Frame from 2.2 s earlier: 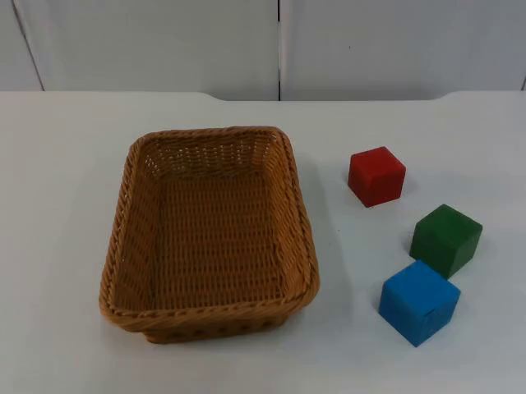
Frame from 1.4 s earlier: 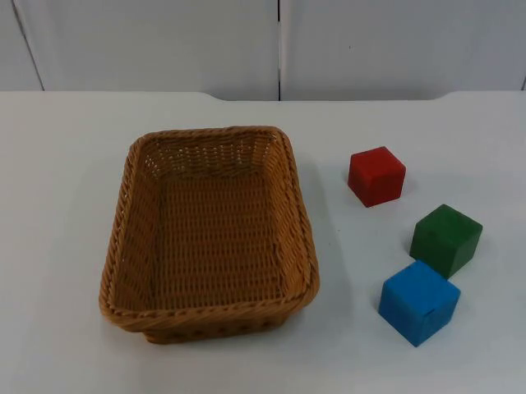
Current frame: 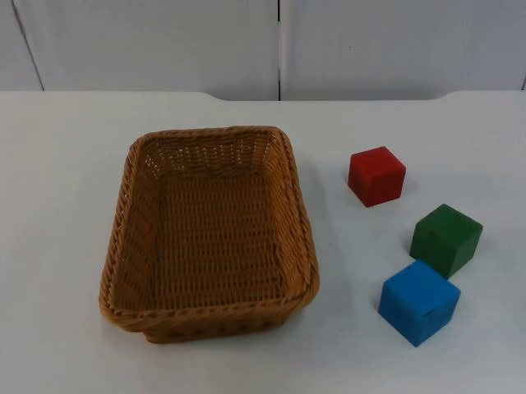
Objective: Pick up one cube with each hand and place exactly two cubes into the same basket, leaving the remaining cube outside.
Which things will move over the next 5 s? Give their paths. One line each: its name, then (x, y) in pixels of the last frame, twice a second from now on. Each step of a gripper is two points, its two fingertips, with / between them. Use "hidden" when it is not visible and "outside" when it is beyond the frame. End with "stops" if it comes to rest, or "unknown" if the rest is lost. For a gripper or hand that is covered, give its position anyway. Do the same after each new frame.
robot's left gripper: outside outside outside outside/(59, 23) (137, 68)/(217, 66) (238, 142)/(317, 162) (305, 166)/(384, 200) (334, 216)/(407, 266) (356, 222)/(422, 276) (384, 250)/(450, 309) (383, 257)/(446, 315)
robot's right gripper: outside outside outside outside outside (482, 55)/outside (433, 71)/(500, 65) (390, 87)/(453, 76) (367, 128)/(424, 117) (356, 133)/(412, 122) (352, 161)/(406, 150)

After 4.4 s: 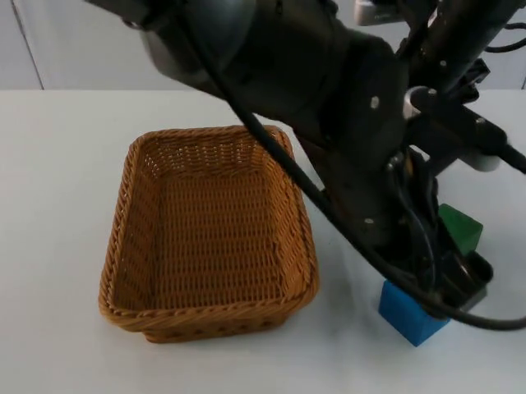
red cube: hidden hidden hidden (376, 176) (379, 160) (389, 95) hidden hidden hidden hidden (319, 31)
blue cube: (419, 302) (419, 302) (419, 302) (419, 302) (419, 295) (424, 243) (449, 138) (435, 144) (367, 152) (300, 161) (252, 174)
robot's left gripper: (383, 243)/(449, 302) (379, 261)/(442, 320) (379, 274)/(439, 333) (379, 284)/(437, 343) (387, 297)/(423, 333) (398, 257)/(435, 289) (409, 157)/(455, 187) (396, 163)/(441, 195) (354, 152)/(395, 187) (327, 142)/(366, 179) (196, 203)/(236, 230)
robot's right gripper: (358, 135)/(413, 124) (353, 158)/(407, 146) (351, 174)/(404, 162) (352, 191)/(402, 179) (364, 187)/(392, 180) (374, 81)/(406, 75) outside outside outside outside (288, 43)/(321, 34)

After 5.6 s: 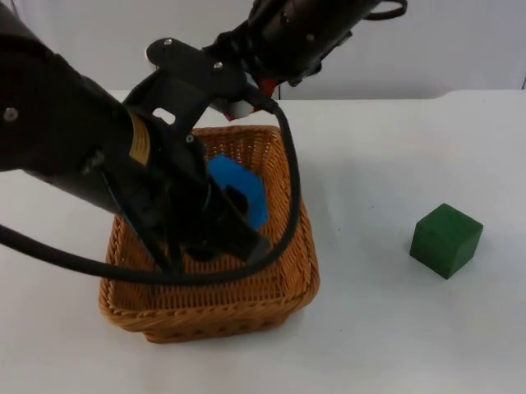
red cube: (249, 91) (242, 125) (235, 159) (230, 170) (225, 180) (220, 190) stops
blue cube: (228, 197) (217, 216) (205, 235) (209, 247) (212, 258) (215, 270) stops
brown wicker basket: (210, 235) (210, 235) (210, 235) (211, 239) (213, 242) stops
robot's left gripper: (199, 218)/(239, 243) (183, 210)/(220, 234) (182, 249)/(216, 272) (191, 276)/(224, 299) (193, 277)/(225, 301) (179, 243)/(235, 283) (152, 91)/(224, 131) outside outside outside outside
robot's right gripper: (220, 96)/(254, 88) (218, 132)/(250, 124) (215, 167)/(246, 158) (218, 189)/(248, 180) (216, 190)/(250, 179) (204, 166)/(244, 154) outside outside outside outside (405, 15)/outside

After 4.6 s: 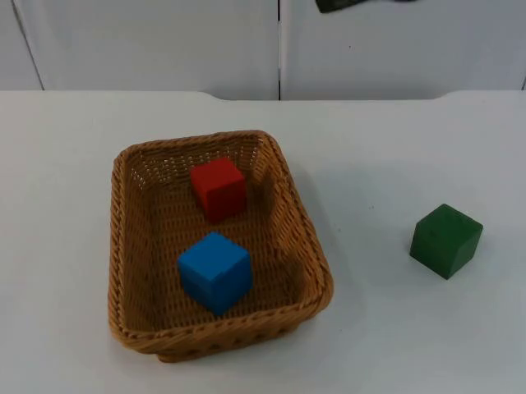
robot's right gripper: outside (429, 16)/outside outside outside outside outside outside outside outside outside outside

